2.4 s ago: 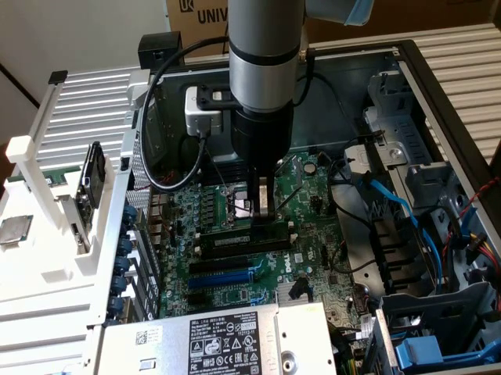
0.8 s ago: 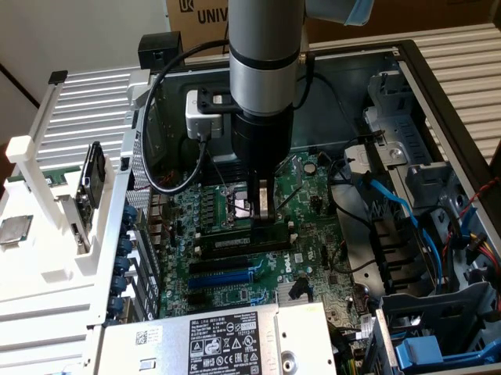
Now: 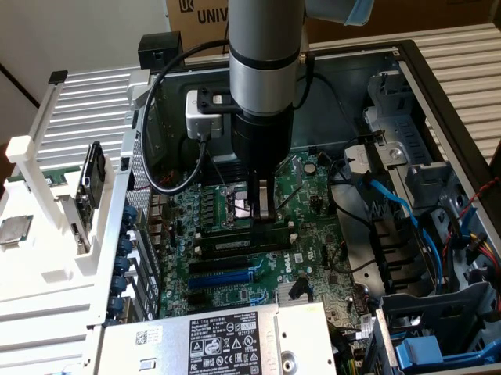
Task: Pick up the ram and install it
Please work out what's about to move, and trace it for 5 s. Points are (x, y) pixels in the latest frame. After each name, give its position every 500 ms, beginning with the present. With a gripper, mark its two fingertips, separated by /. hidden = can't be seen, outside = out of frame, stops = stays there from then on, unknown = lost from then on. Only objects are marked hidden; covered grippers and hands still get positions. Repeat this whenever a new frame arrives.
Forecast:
black robot gripper: (262, 238)/(261, 234) (261, 237)/(261, 233) (261, 235)/(260, 231) (260, 233)/(259, 229) (259, 231)/(258, 227) (259, 231)/(258, 227) (258, 230)/(258, 227) (258, 230)/(257, 227) (258, 230)/(257, 227) (252, 230)/(252, 227) (250, 230)/(249, 227)

